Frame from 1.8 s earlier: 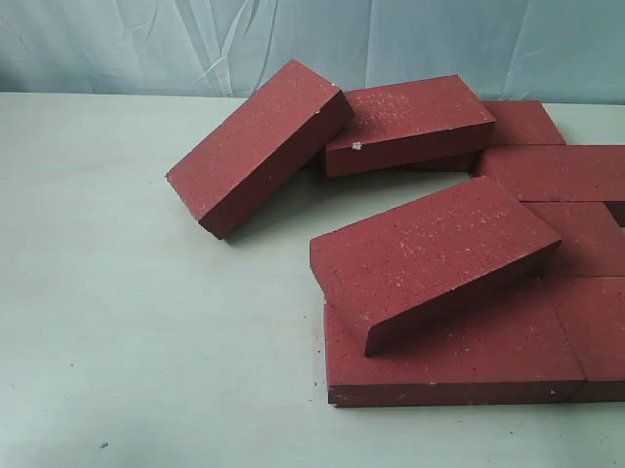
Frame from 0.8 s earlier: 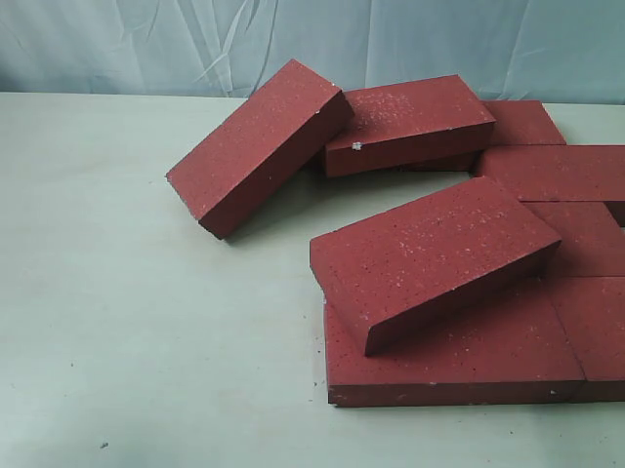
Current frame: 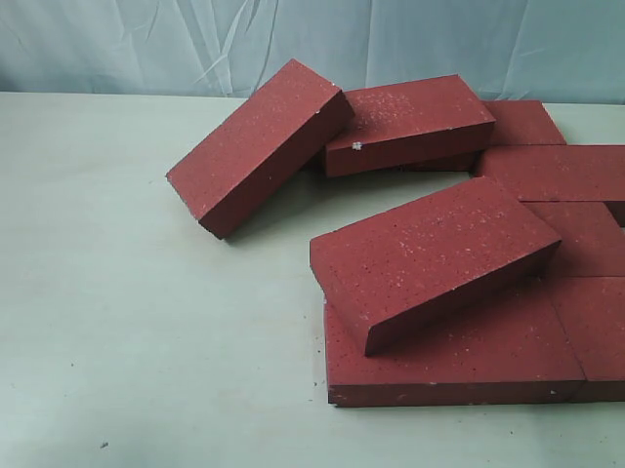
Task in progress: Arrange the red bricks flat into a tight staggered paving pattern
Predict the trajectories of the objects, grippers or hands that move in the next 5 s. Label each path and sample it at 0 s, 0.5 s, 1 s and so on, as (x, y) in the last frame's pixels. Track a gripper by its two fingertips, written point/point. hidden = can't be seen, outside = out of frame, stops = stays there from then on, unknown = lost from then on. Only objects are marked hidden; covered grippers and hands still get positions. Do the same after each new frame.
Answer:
speckled red brick: (435, 263) (435, 263) (435, 263) (435, 263) (435, 263) (435, 263) (421, 266) (340, 282) (233, 304) (200, 312) (197, 321)
robot's right gripper: outside outside outside outside outside (582, 185)/(582, 185) (537, 224)/(537, 224) (442, 250)/(442, 250) (333, 279)/(333, 279) (314, 278)/(314, 278) (295, 276)/(295, 276)

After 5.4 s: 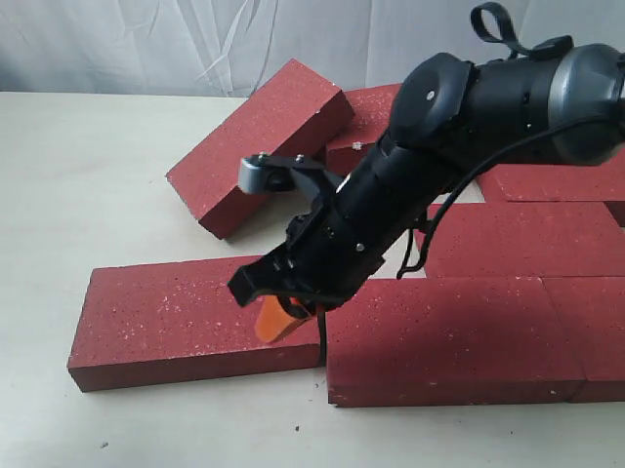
speckled red brick: (197, 321) (197, 321) (197, 319) (197, 314) (197, 306) (203, 280) (199, 266) (198, 264) (196, 257) (188, 242) (181, 232)
red brick: (260, 148) (260, 148) (260, 148) (260, 148) (259, 148) (258, 145) (256, 134) (255, 133) (254, 128) (252, 119) (251, 116)
robot's right gripper: (260, 340)/(260, 340) (183, 428)/(183, 428) (176, 425)/(176, 425) (191, 392)/(191, 392) (192, 365)/(192, 365) (224, 314)/(224, 314) (213, 289)/(213, 289) (187, 328)/(187, 328) (185, 319)/(185, 319) (181, 285)/(181, 285) (165, 276)/(165, 276)

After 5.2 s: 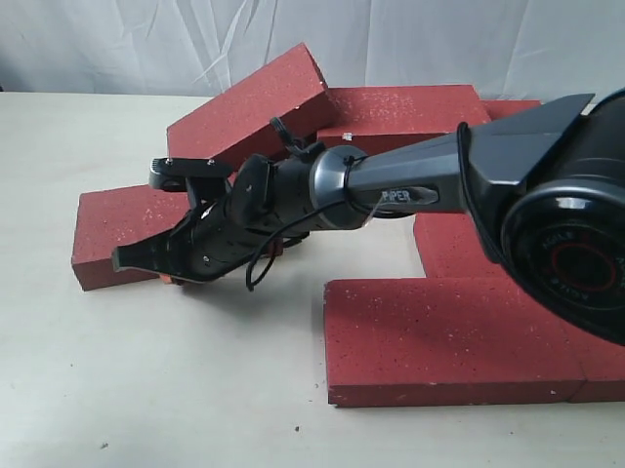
robot's right gripper: (162, 277)/(162, 277) (146, 284)/(146, 284) (204, 247)/(204, 247) (278, 208)/(278, 208) (384, 205)/(384, 205) (501, 170)/(501, 170) (501, 170)/(501, 170) (501, 169)/(501, 169) (501, 169)/(501, 169) (501, 168)/(501, 168) (502, 163)/(502, 163)

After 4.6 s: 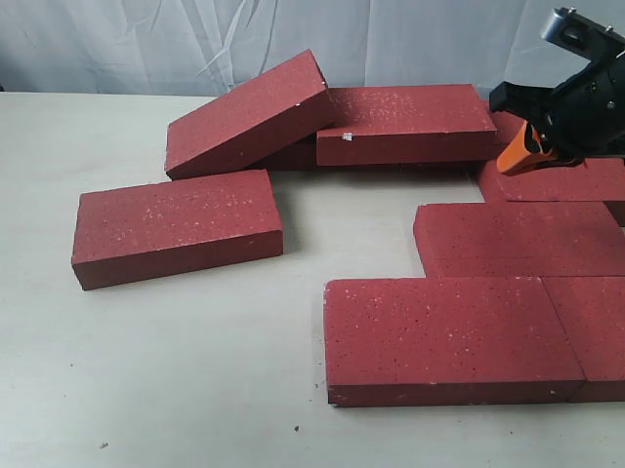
speckled red brick: (178, 228) (178, 228) (178, 228) (178, 228) (178, 228) (178, 228) (202, 223) (248, 216) (258, 214) stops
robot's left gripper: outside outside outside outside outside (25, 222)/(25, 222) (96, 260)/(96, 260) (161, 241)/(161, 240) (152, 221)/(152, 221) (141, 212)/(141, 212) (141, 210)/(142, 210)
robot's right gripper: (502, 166)/(502, 166) (503, 161)/(503, 161) (501, 163)/(501, 163) (498, 172)/(498, 172) (493, 172)/(493, 172) (474, 178)/(474, 178) (475, 173)/(475, 173) (476, 171)/(476, 171) (468, 158)/(468, 158) (397, 159)/(397, 159) (395, 155)/(395, 155)

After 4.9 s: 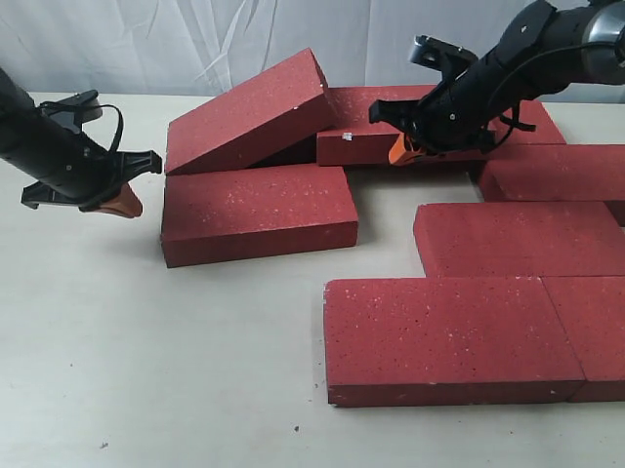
speckled red brick: (258, 214) (260, 214) (263, 214) (263, 214) (263, 214) (263, 214) (262, 213) (262, 213) (262, 213) (257, 204) (256, 200)
red brick with white chip: (405, 125) (405, 119) (402, 114) stops
robot's left gripper: (141, 211)/(141, 211) (142, 206)/(142, 206) (142, 204)/(142, 203) (141, 207)/(142, 207) (137, 234)/(137, 234) (161, 228)/(162, 228) (155, 205)/(155, 205) (157, 224)/(158, 224) (137, 185)/(137, 185) stops
robot's right gripper: (393, 159)/(393, 159) (395, 156)/(395, 156) (381, 148)/(381, 148) (369, 155)/(369, 155) (366, 150)/(366, 150) (304, 210)/(304, 210) (264, 231)/(264, 231) (260, 247)/(260, 247) (226, 269)/(226, 269) (224, 242)/(224, 242) (220, 245)/(220, 245)

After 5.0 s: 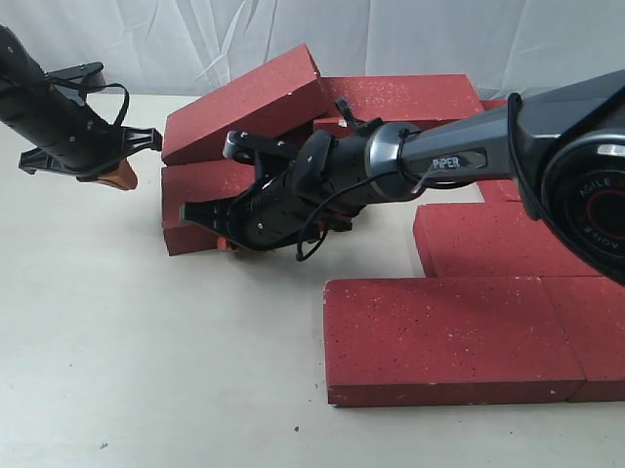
speckled red brick: (256, 200) (256, 199) (256, 197) (275, 196) (300, 194) (322, 194) (326, 194) (337, 193) (353, 191) (369, 189) (371, 189)
robot's left gripper: (136, 184)/(137, 184) (137, 183)/(137, 183) (155, 191)/(155, 191) (188, 188)/(188, 188) (212, 181)/(212, 181) (232, 180)/(232, 180) (236, 190)/(237, 190) (247, 192)/(248, 192) (266, 197)/(266, 196) (278, 182)/(278, 182) (280, 171)/(280, 171)
robot's right gripper: (220, 245)/(220, 245) (207, 240)/(207, 240) (230, 186)/(230, 186) (300, 156)/(300, 156) (300, 156)/(300, 156) (300, 156)/(300, 156) (300, 156)/(300, 156) (301, 162)/(301, 162) stops

